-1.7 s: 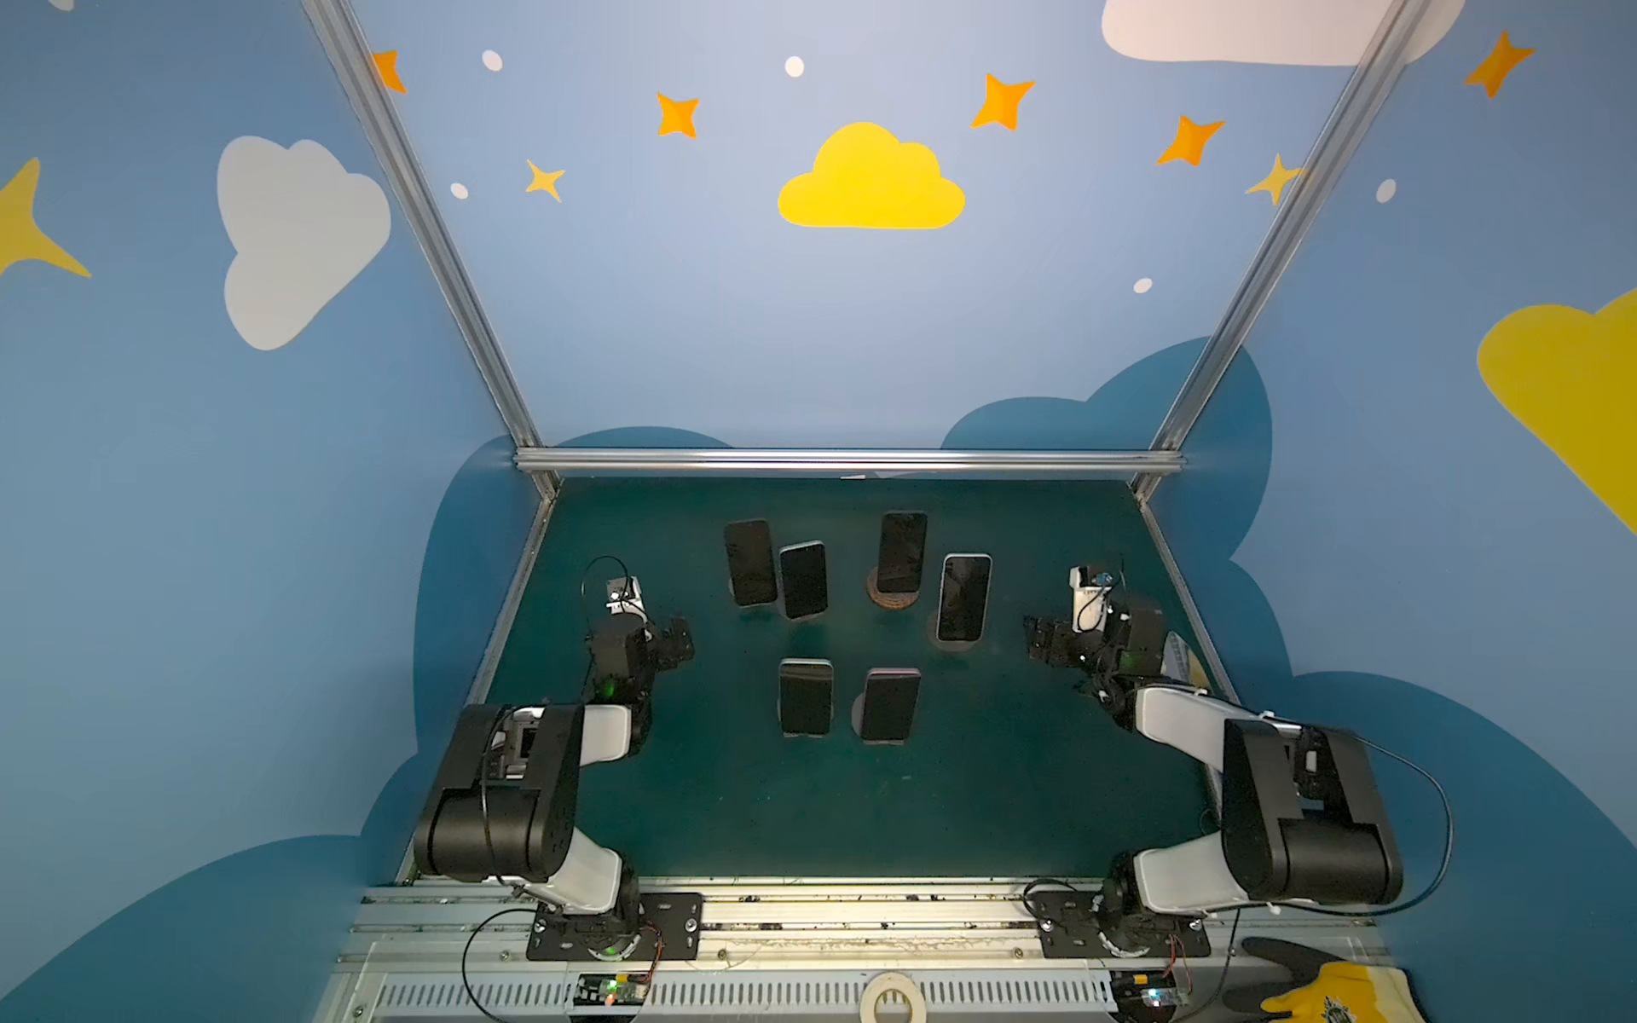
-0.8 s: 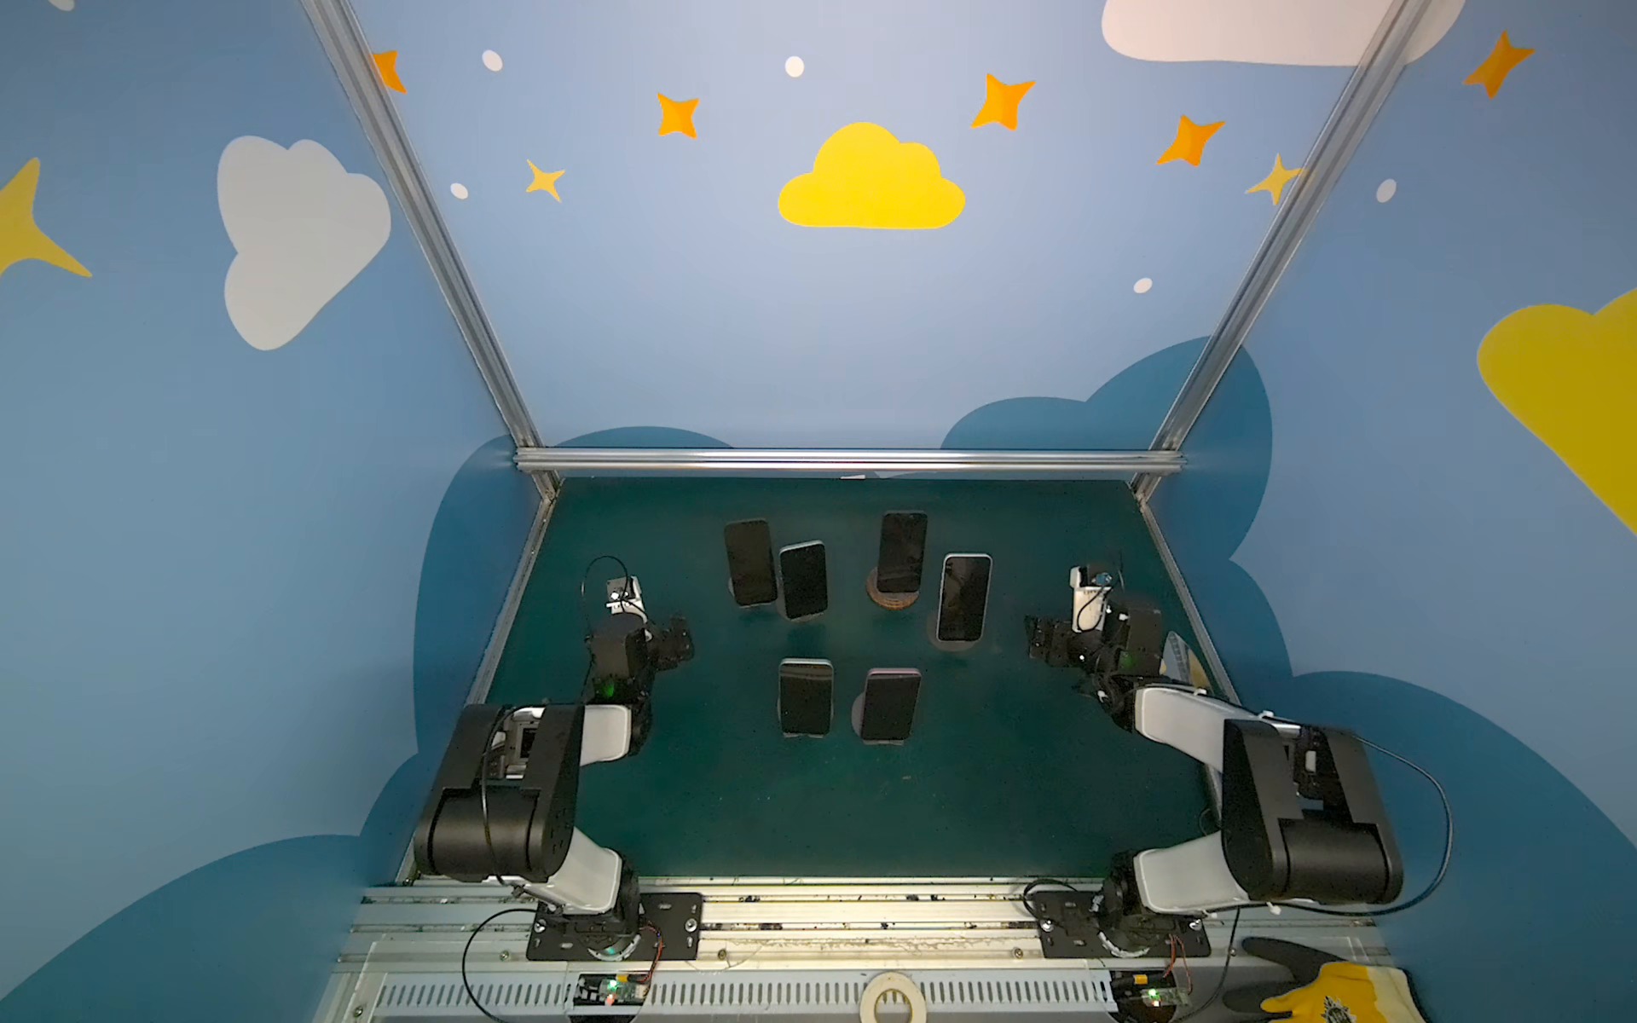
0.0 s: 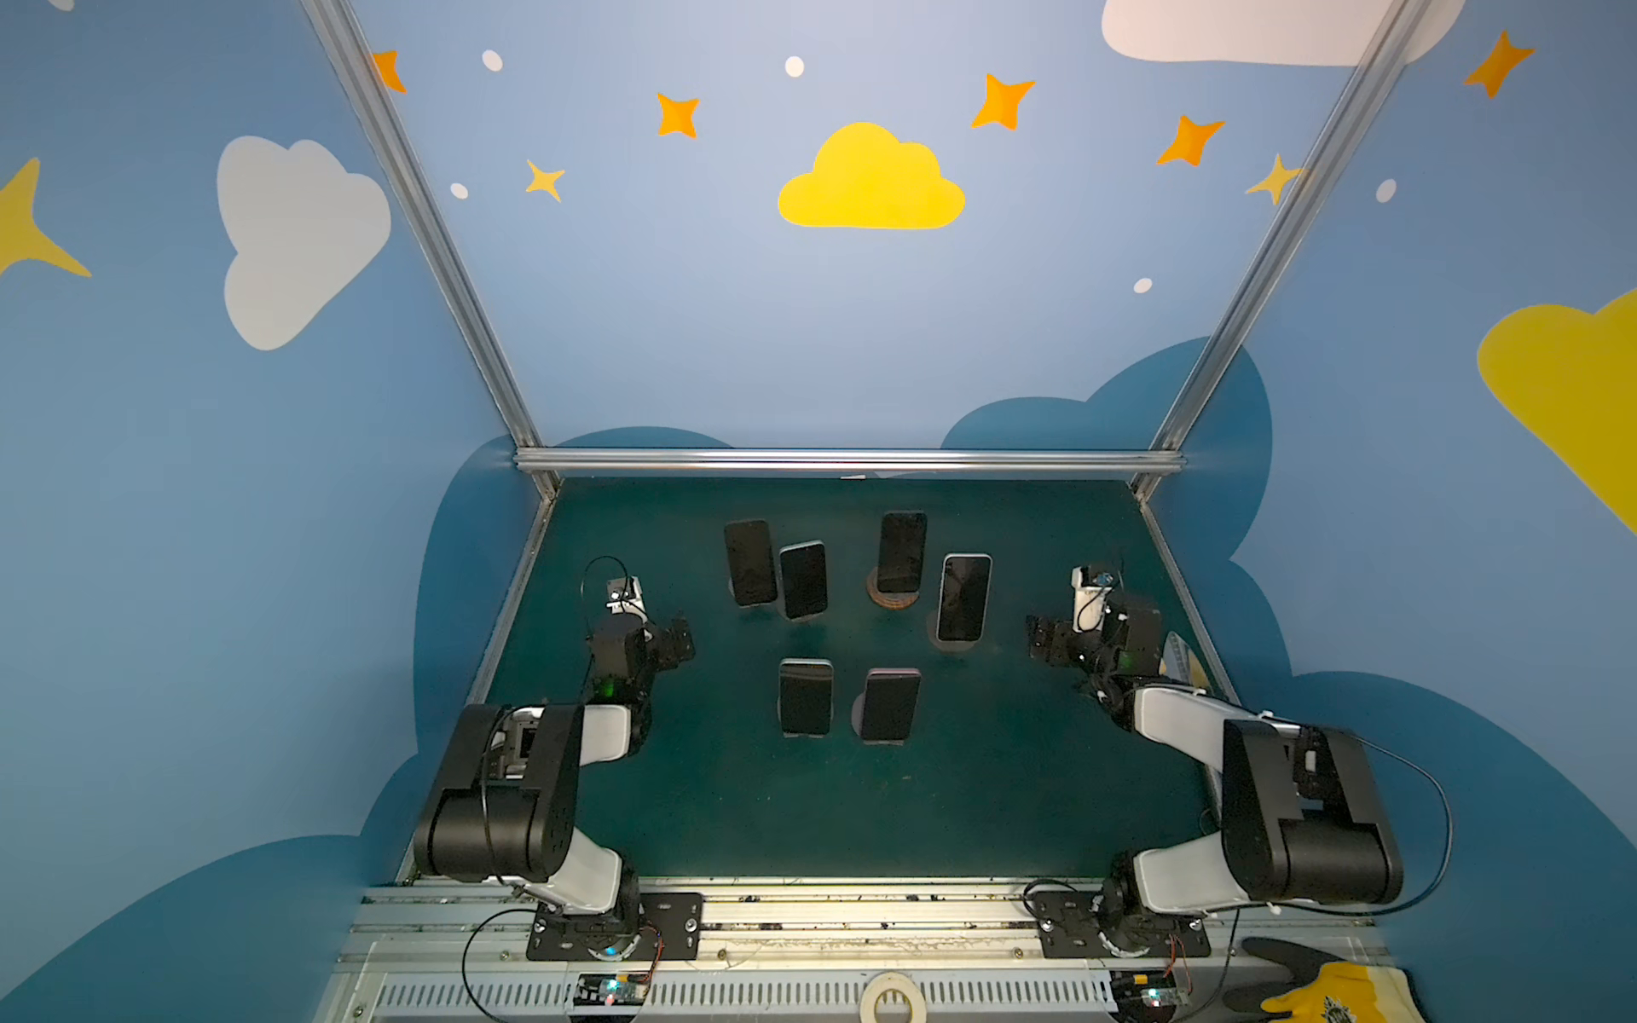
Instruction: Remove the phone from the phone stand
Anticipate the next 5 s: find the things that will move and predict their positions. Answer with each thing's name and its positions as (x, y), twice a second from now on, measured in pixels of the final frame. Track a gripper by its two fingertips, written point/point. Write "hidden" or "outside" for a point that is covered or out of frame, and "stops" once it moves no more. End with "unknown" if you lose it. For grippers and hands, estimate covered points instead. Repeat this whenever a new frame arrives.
left gripper: (686, 621)/(691, 652) (638, 569)/(659, 607) (590, 516)/(628, 561) (596, 597)/(630, 641) (651, 645)/(674, 688) (727, 663)/(734, 713) (802, 671)/(801, 722) (838, 676)/(831, 724) (809, 690)/(839, 713) (781, 698)/(838, 704) (778, 698)/(835, 702)
right gripper: (1028, 619)/(1028, 650) (1089, 587)/(1076, 622) (1150, 554)/(1124, 594) (1118, 578)/(1096, 617) (1089, 591)/(1072, 632) (1082, 592)/(1065, 633) (1076, 592)/(1059, 633) (1070, 589)/(1055, 630) stops

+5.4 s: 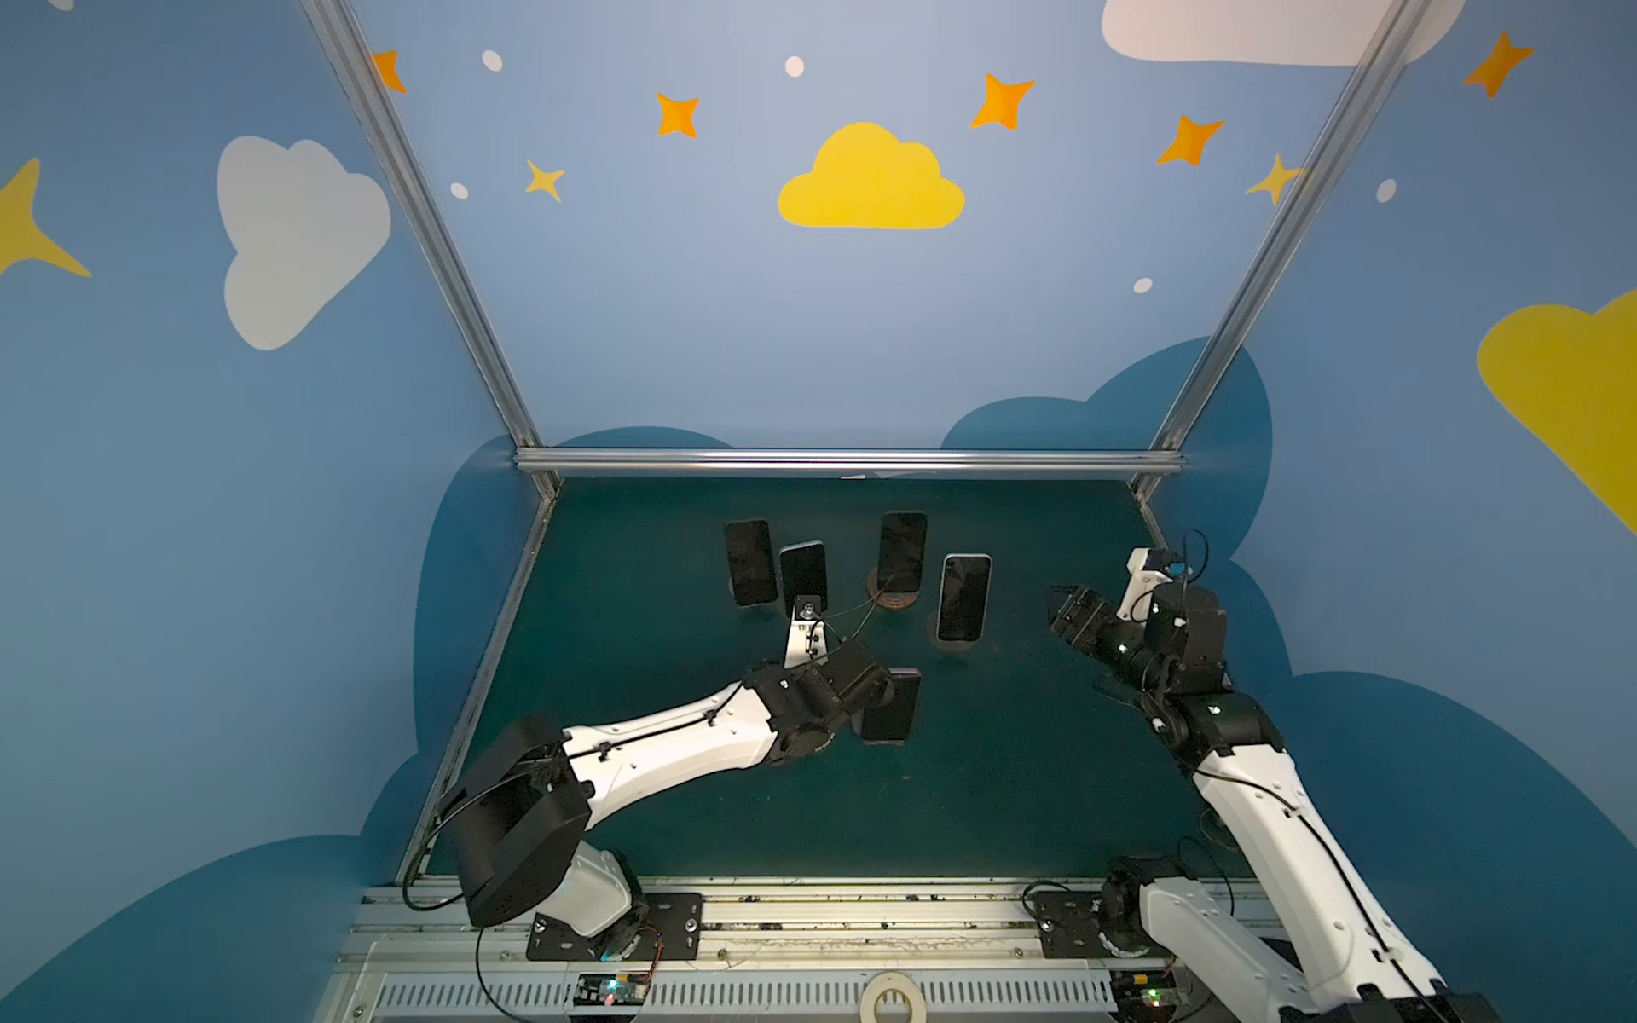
black phone with dark edge: hidden hidden hidden (631, 622) (646, 611) (655, 624) (661, 621) (667, 619) stops
left gripper: (778, 698)/(834, 701) (760, 689)/(815, 696) (681, 645)/(733, 656) (608, 615)/(659, 610) (621, 605)/(672, 600) (632, 613)/(681, 611) (638, 611)/(687, 611) (644, 609)/(692, 609) stops

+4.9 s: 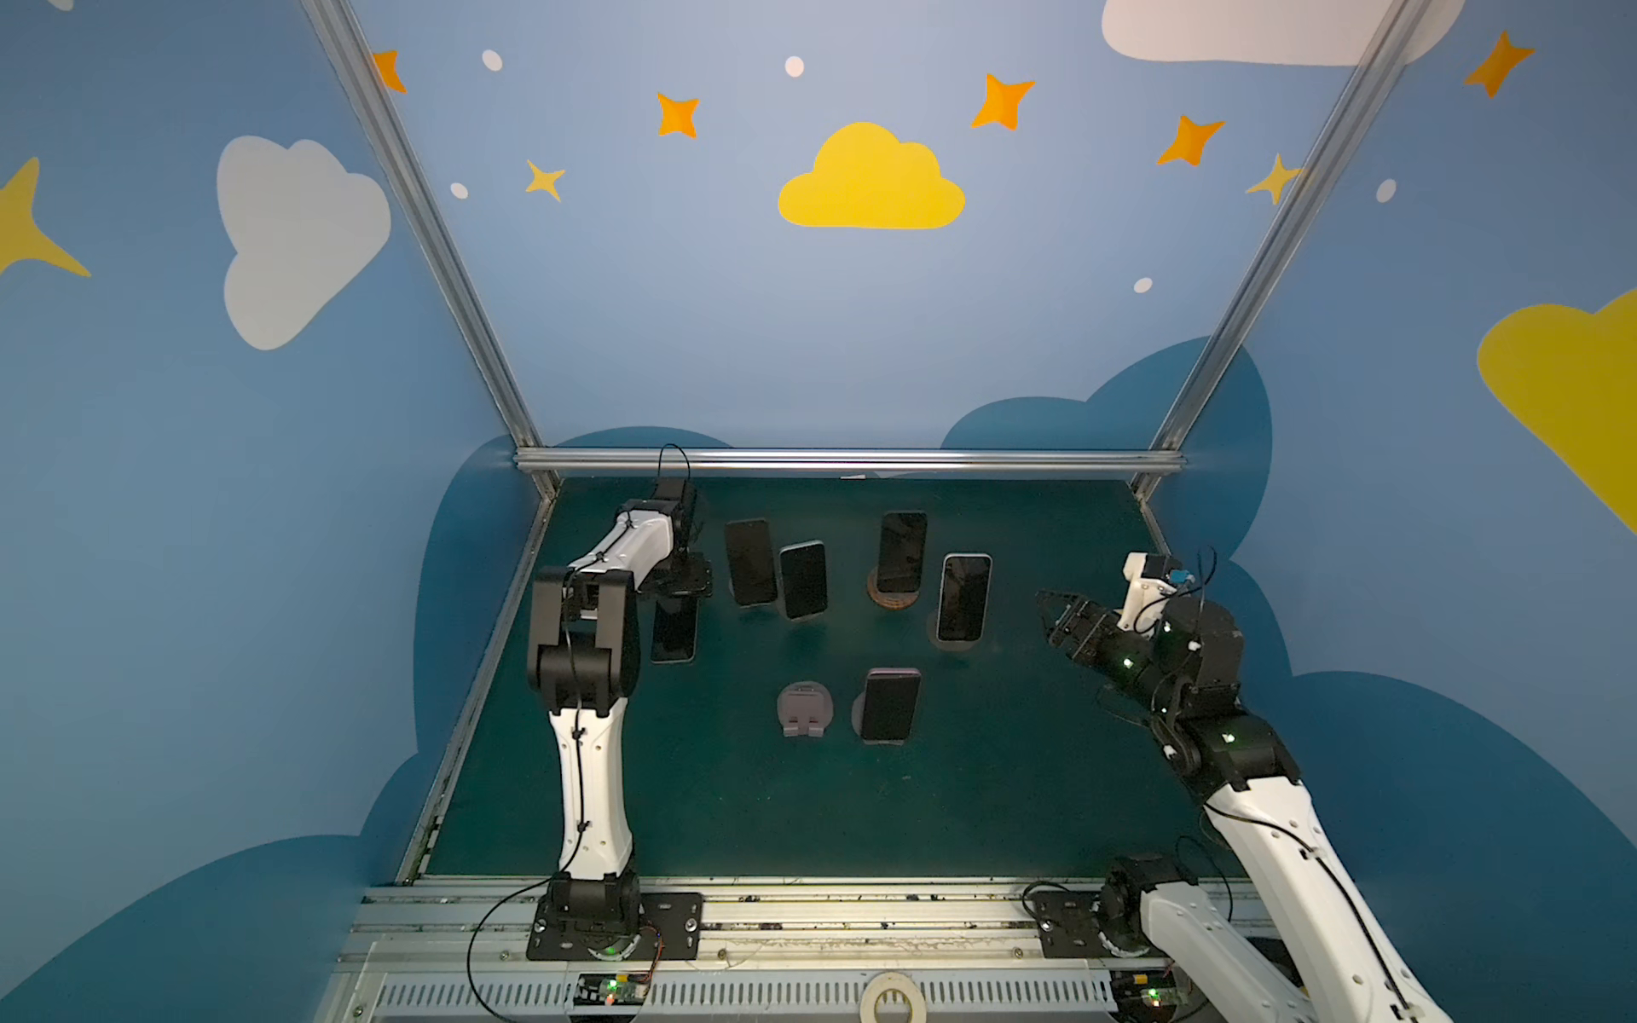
left gripper: (644, 614)/(703, 614) (650, 542)/(683, 532) (742, 637)/(752, 688) (776, 691)/(779, 745) (727, 678)/(735, 735) (698, 673)/(707, 733) (698, 681)/(704, 745) (703, 683)/(708, 744) (693, 691)/(698, 755) (729, 701)/(729, 765) (862, 698)/(857, 757)
right gripper: (1056, 593)/(1044, 634) (1021, 578)/(1010, 627) (969, 578)/(967, 634) (976, 597)/(974, 654) (905, 617)/(907, 677) (886, 625)/(890, 687) (945, 616)/(948, 677) (931, 573)/(931, 637) (918, 556)/(922, 616) (954, 563)/(957, 624) (1033, 583)/(1026, 634)

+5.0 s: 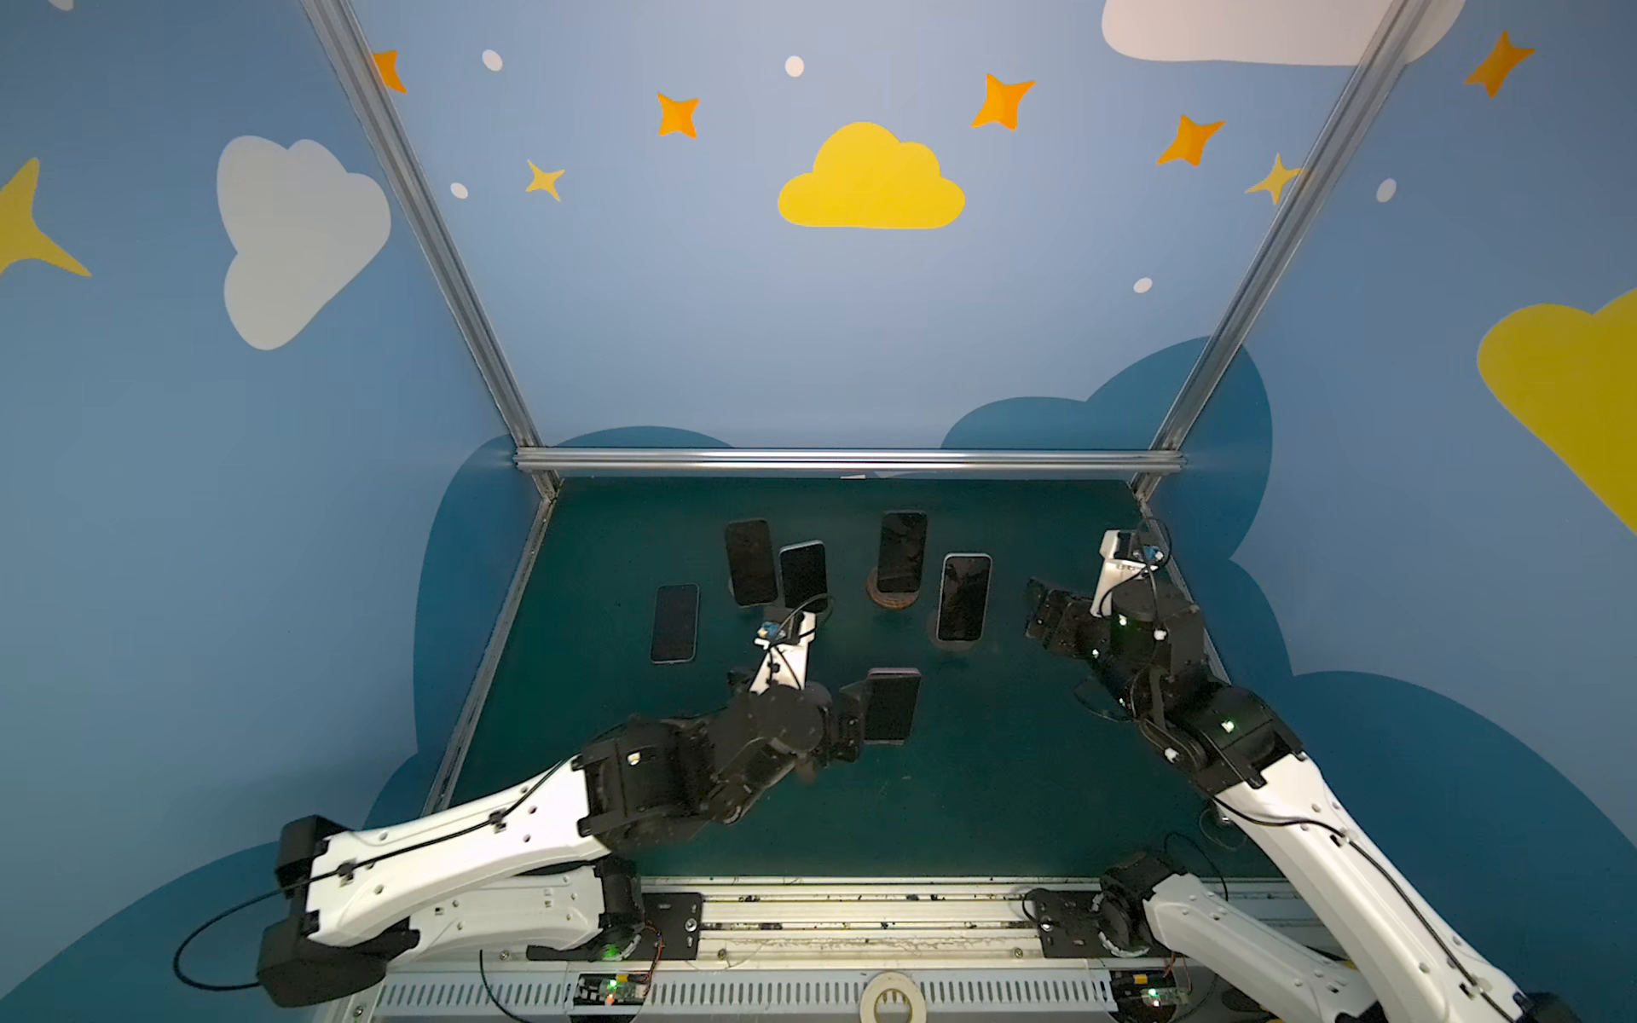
black phone with purple edge: (888, 706) hidden (888, 706) (888, 706) (888, 706) (888, 706) (888, 706) hidden hidden (619, 611) (613, 607)
left gripper: (862, 698)/(857, 757) (890, 729)/(952, 742) (875, 719)/(944, 726) (854, 708)/(926, 714) (857, 708)/(923, 711) (859, 708)/(919, 711) (837, 702)/(897, 708) (782, 687)/(843, 699) (711, 658)/(769, 667) (629, 621)/(682, 620) (590, 600)/(639, 596)

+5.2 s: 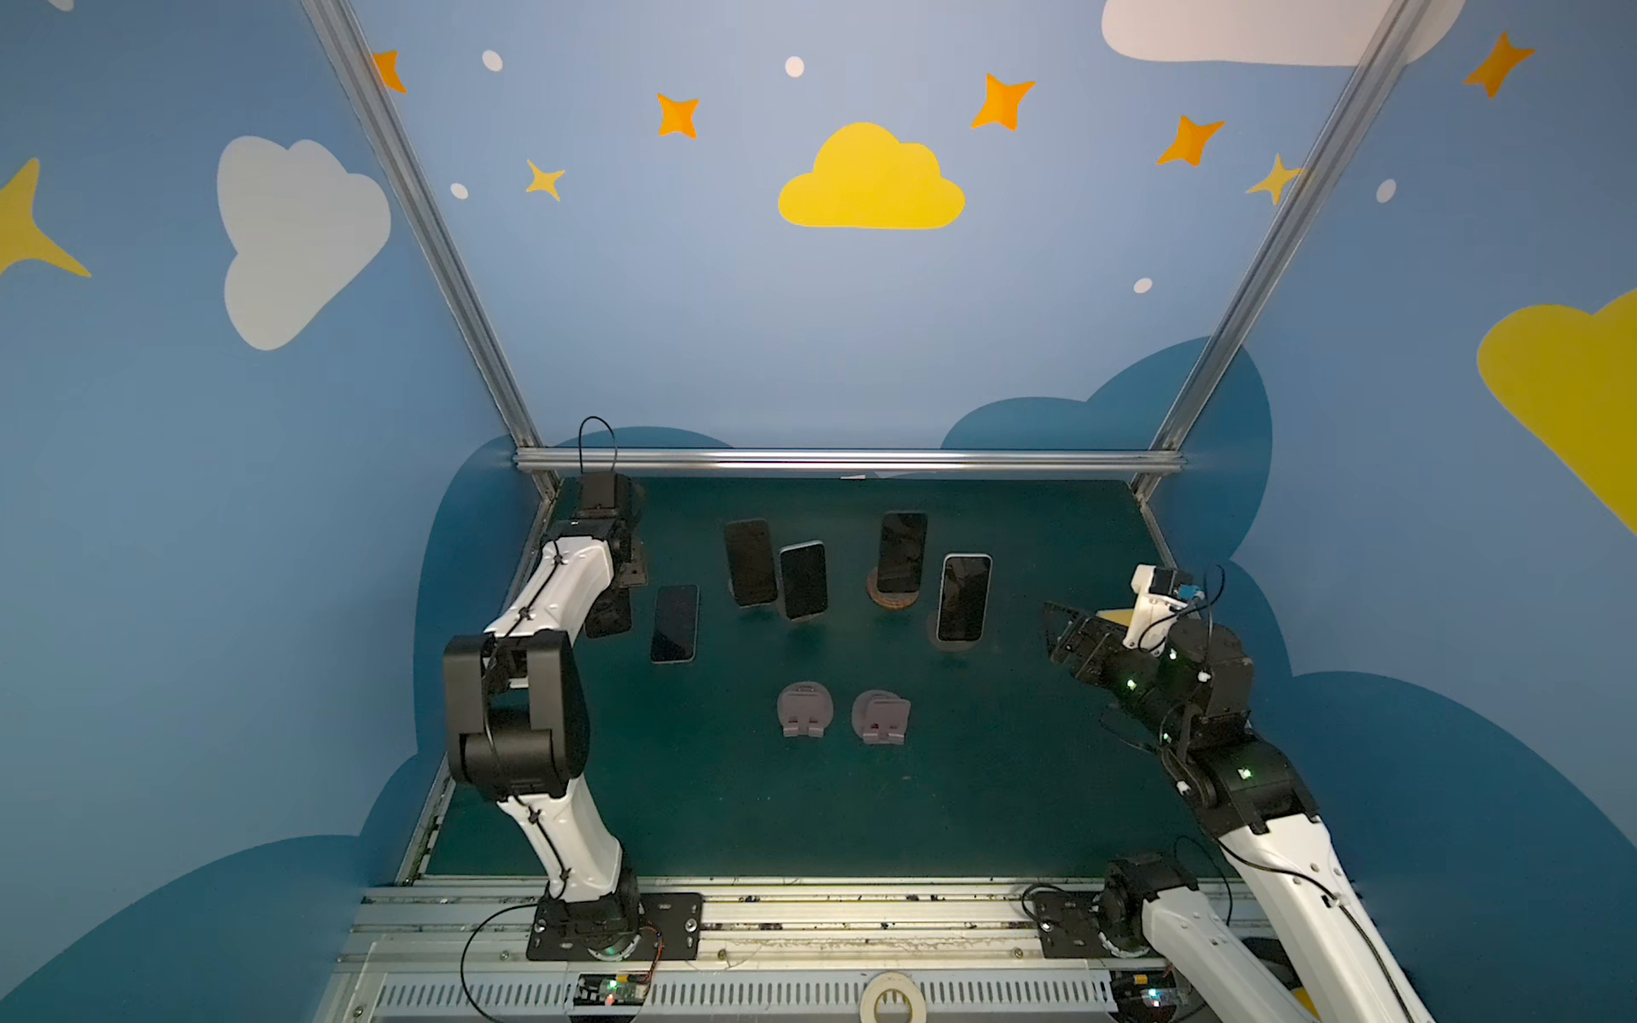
left gripper: (586, 596)/(634, 593) (598, 604)/(647, 601) (595, 610)/(643, 609) (594, 613)/(643, 613) (594, 616)/(647, 616) (593, 605)/(651, 604) (628, 559)/(672, 572) (692, 507)/(713, 551) (696, 531)/(721, 574) stops
right gripper: (1049, 606)/(1046, 655) (1046, 606)/(1044, 655) (1045, 606)/(1042, 655) (1044, 606)/(1041, 655) (1044, 606)/(1041, 655) (1044, 606)/(1041, 655) (1016, 621)/(1015, 672) (944, 658)/(943, 709) (861, 683)/(860, 725) (848, 688)/(854, 728) (865, 695)/(871, 729)

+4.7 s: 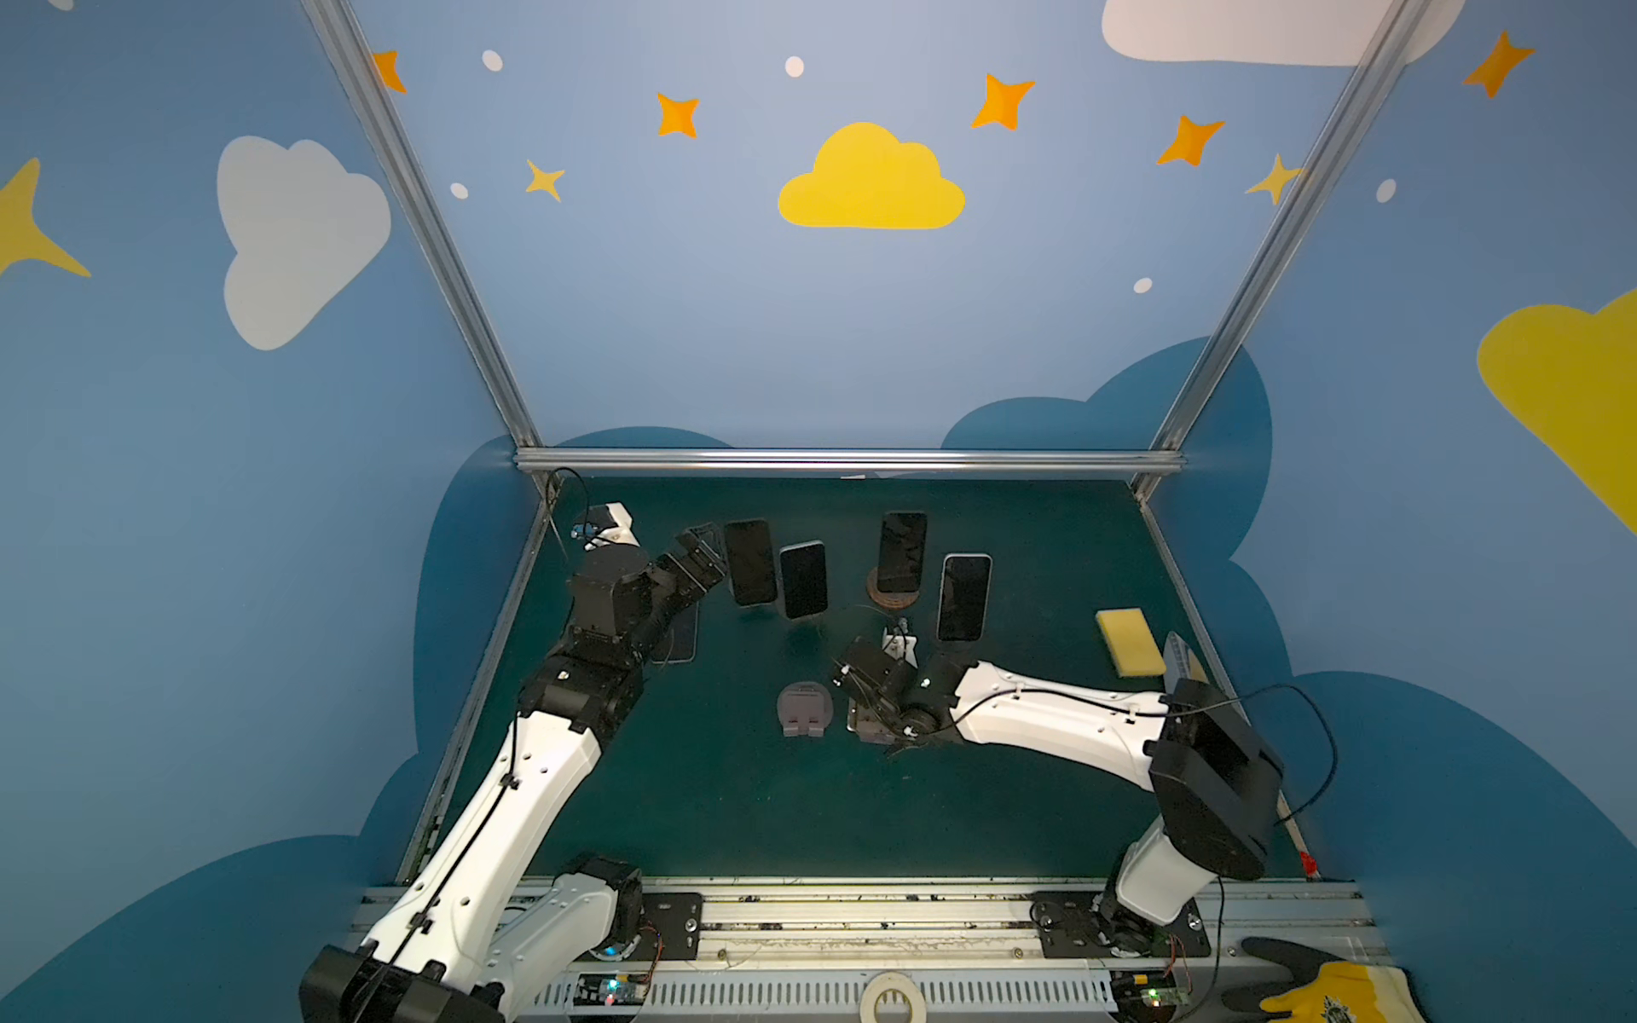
round purple phone stand: (880, 716) (895, 716) (953, 720) (1020, 711) (1042, 629) (1031, 565) stops
left gripper: (701, 529)/(726, 573) (703, 527)/(729, 571) (710, 527)/(735, 570) (719, 529)/(745, 574) (748, 540)/(769, 590) (758, 542)/(778, 593) (762, 542)/(780, 593) (756, 542)/(777, 593) (725, 540)/(750, 587) (694, 539)/(724, 581) (668, 537)/(701, 575)
right gripper: (852, 691)/(857, 729) (871, 697)/(878, 729) (936, 702)/(944, 735) (1011, 693)/(1018, 728) (1034, 615)/(1037, 647) (1028, 546)/(1031, 576) (1016, 532)/(1020, 560) (1024, 522)/(1022, 553) (934, 580)/(935, 616) (843, 638)/(848, 679) (765, 688)/(773, 734)

